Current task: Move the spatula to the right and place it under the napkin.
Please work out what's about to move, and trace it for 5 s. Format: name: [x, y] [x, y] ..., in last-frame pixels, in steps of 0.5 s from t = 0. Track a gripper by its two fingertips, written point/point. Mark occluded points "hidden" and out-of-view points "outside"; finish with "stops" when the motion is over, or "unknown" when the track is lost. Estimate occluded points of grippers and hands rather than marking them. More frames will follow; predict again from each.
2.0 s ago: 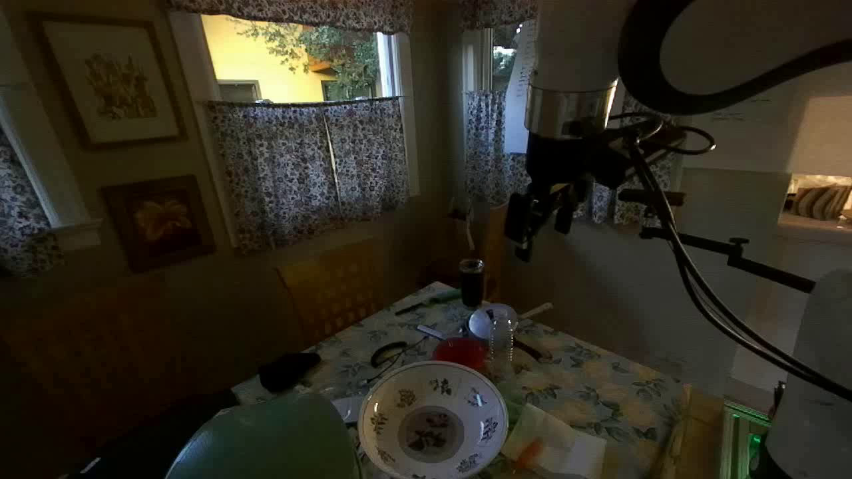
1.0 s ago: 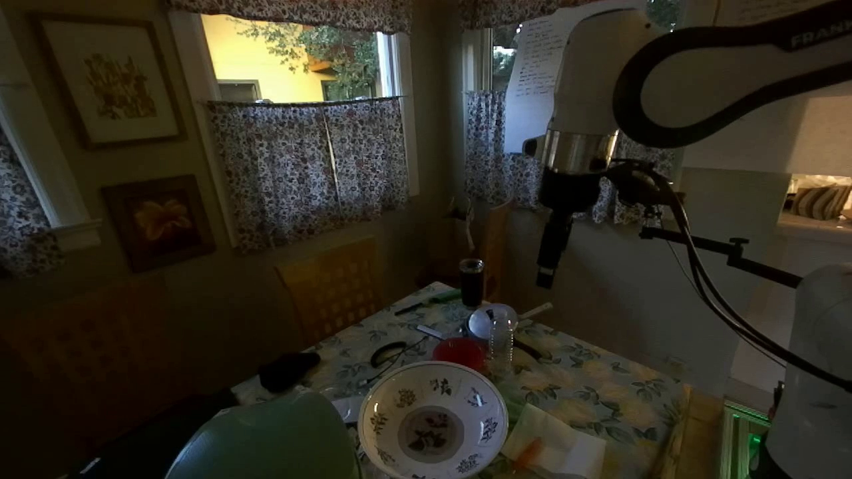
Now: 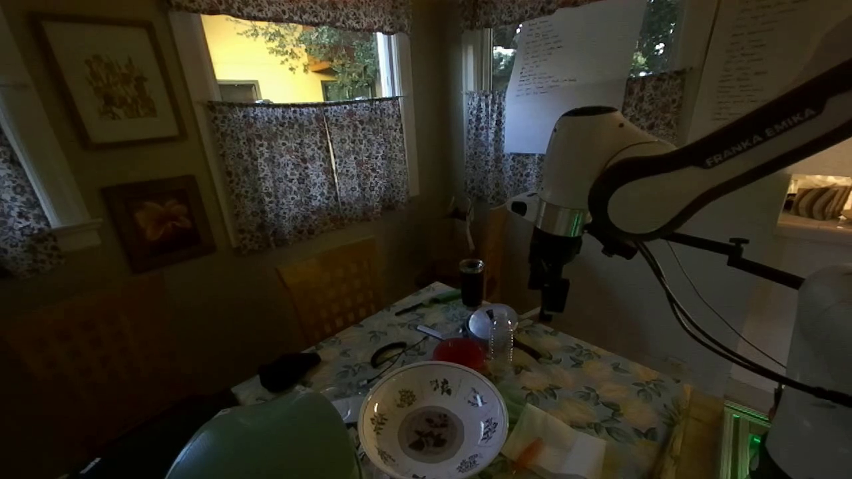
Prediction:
gripper: [533, 288]/[542, 317] [528, 284]/[537, 314] [526, 315]/[549, 341] [528, 351]/[563, 372] [517, 375]/[554, 396] [528, 406]/[566, 427] [528, 408]/[566, 429] [526, 411]/[564, 432] [526, 421]/[564, 443] [530, 432]/[559, 448] [528, 438]/[557, 455]

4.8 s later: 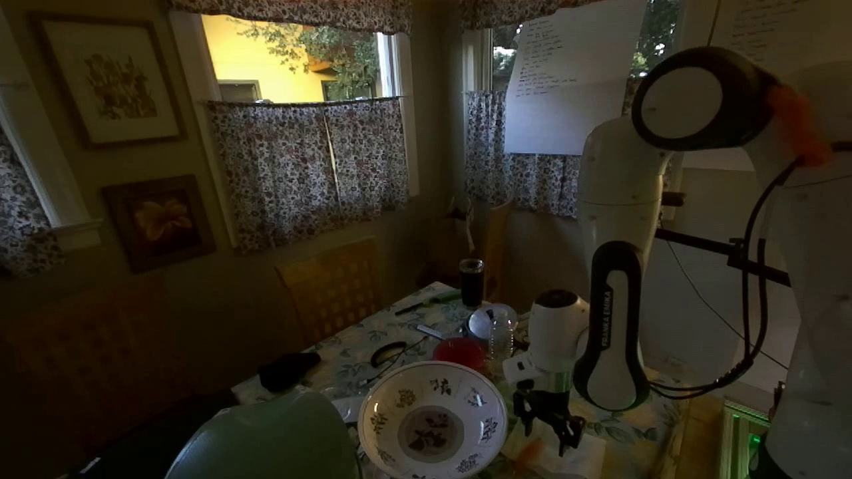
orange-handled spatula: [513, 471] [513, 471] [513, 471] [513, 471] [513, 471] [518, 472] [519, 474] [525, 474] [531, 471] [538, 457] [557, 448]
gripper: [528, 434]/[559, 452] [528, 443]/[558, 460] [526, 443]/[556, 461] [527, 445]/[557, 464] [529, 443]/[553, 458] [536, 448]/[550, 457] [538, 451]/[554, 460] [541, 453]/[550, 458] [548, 441]/[556, 446] [561, 420]/[568, 425] [584, 409]/[591, 413]

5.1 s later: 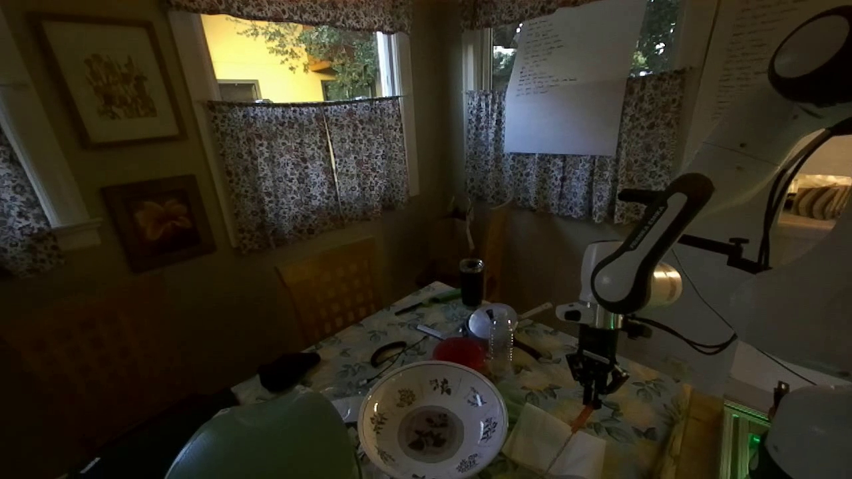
orange-handled spatula: [563, 446] [566, 425] [567, 408] [562, 397] [551, 382] [547, 372] [550, 358] [572, 371] [594, 383] [596, 387] [598, 391]
white paper napkin: [554, 446] [558, 436] [560, 426] stops
gripper: [588, 404]/[596, 408] [591, 384]/[599, 388] [596, 366]/[602, 370] [587, 352]/[594, 356] [577, 339]/[583, 343] [578, 331]/[583, 336] [589, 324]/[593, 330] [613, 338]/[617, 343] [640, 358]/[645, 363] [636, 368]/[640, 373] [642, 365]/[646, 370]

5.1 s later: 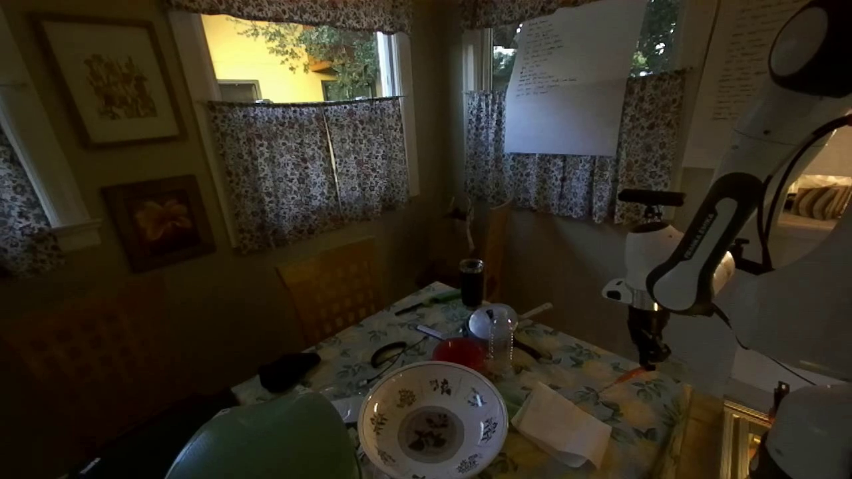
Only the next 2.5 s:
gripper: [644, 364]/[649, 369] [647, 356]/[651, 361] [621, 363]/[631, 377] [611, 366]/[623, 391] [600, 358]/[598, 377] [595, 352]/[588, 369]

